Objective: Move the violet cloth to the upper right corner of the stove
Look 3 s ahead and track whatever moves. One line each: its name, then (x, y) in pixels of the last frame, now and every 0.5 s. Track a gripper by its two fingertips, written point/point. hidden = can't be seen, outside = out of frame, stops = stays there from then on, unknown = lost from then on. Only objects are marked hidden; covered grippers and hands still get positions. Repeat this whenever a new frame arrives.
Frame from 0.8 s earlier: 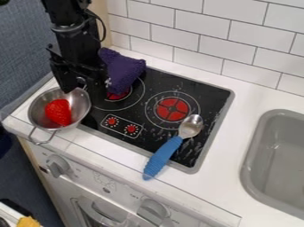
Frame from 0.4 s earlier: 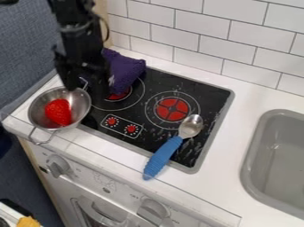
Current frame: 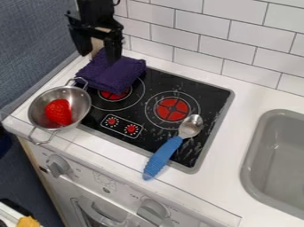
violet cloth: (111, 71) (111, 71) (111, 72) (141, 77) (171, 82) (196, 87) (200, 91)
black robot gripper: (85, 55)/(112, 63) (92, 59)/(119, 65) (94, 65)/(120, 71) (124, 70)/(152, 76) (154, 75)/(184, 82) (178, 80)/(210, 87) (181, 85)/(213, 92)

